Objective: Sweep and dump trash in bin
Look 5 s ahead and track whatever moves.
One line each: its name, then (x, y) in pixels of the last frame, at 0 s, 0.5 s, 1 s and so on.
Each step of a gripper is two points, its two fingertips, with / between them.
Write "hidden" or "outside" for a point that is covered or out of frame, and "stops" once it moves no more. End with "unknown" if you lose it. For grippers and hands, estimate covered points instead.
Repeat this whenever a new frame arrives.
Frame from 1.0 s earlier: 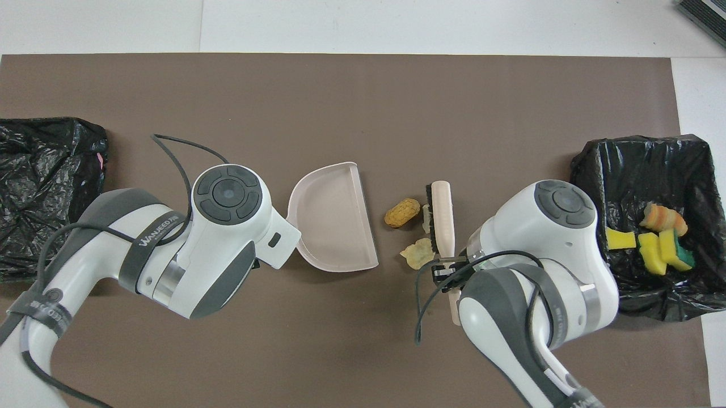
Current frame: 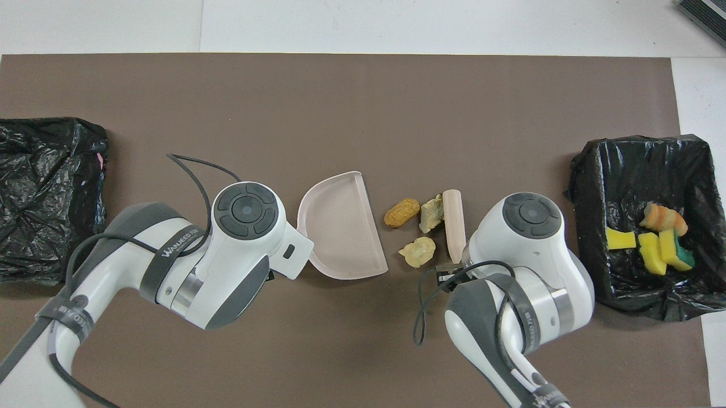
beige dustpan: (330, 229) (324, 221) (312, 203) (254, 174) (192, 155) (34, 152) (8, 204) (7, 241) (3, 255) hidden (1, 208)
beige hand brush: (459, 254) (395, 254) (387, 246) (391, 251) (377, 267) (345, 321) (344, 325) (346, 331) stops
orange-brown nugget: (402, 212) (356, 191) (323, 167) (254, 133) (185, 112) (3, 104) hidden hidden hidden (8, 164) (8, 164)
bread wedge with orange crust: (432, 212) (373, 206) (334, 188) (271, 154) (207, 131) (27, 122) hidden hidden (1, 207) (26, 207) (26, 207)
pale yellow food scrap: (417, 252) (357, 247) (324, 230) (271, 199) (213, 181) (47, 175) hidden (0, 261) (10, 244) (43, 258) (43, 254)
robot's left gripper: (264, 258)/(260, 244) (262, 257)/(258, 243) (252, 246)/(246, 233) (209, 220)/(199, 208) (81, 232)/(68, 221) outside outside outside outside outside outside
robot's right gripper: (443, 296)/(431, 297) (379, 295)/(367, 294) (385, 291)/(373, 289) (407, 289)/(394, 288) (373, 337)/(360, 338) (354, 362)/(342, 363) (362, 358)/(327, 360) (406, 330)/(355, 334) (485, 273)/(431, 281) (581, 211)/(527, 223) (662, 189)/(604, 204)

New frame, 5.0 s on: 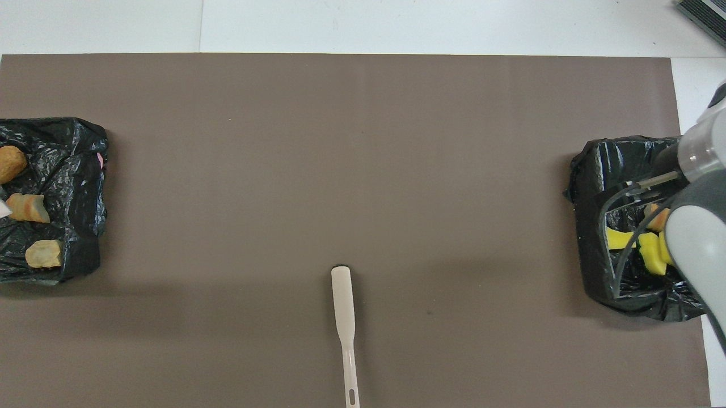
beige dustpan: (1, 209) (5, 150) (96, 135) (191, 127) (307, 157) (358, 177) (361, 185) stops
robot's left gripper: outside outside (66, 198)/(46, 190) (242, 207)/(224, 204) (347, 225)/(332, 224) (356, 249)/(342, 247) (358, 248)/(342, 247) (349, 225)/(306, 225) (274, 191)/(226, 198) (144, 206)/(90, 208) (62, 208)/outside
robot's right gripper: (660, 189)/(602, 204) (681, 191)/(622, 196) (679, 189)/(620, 193) stops

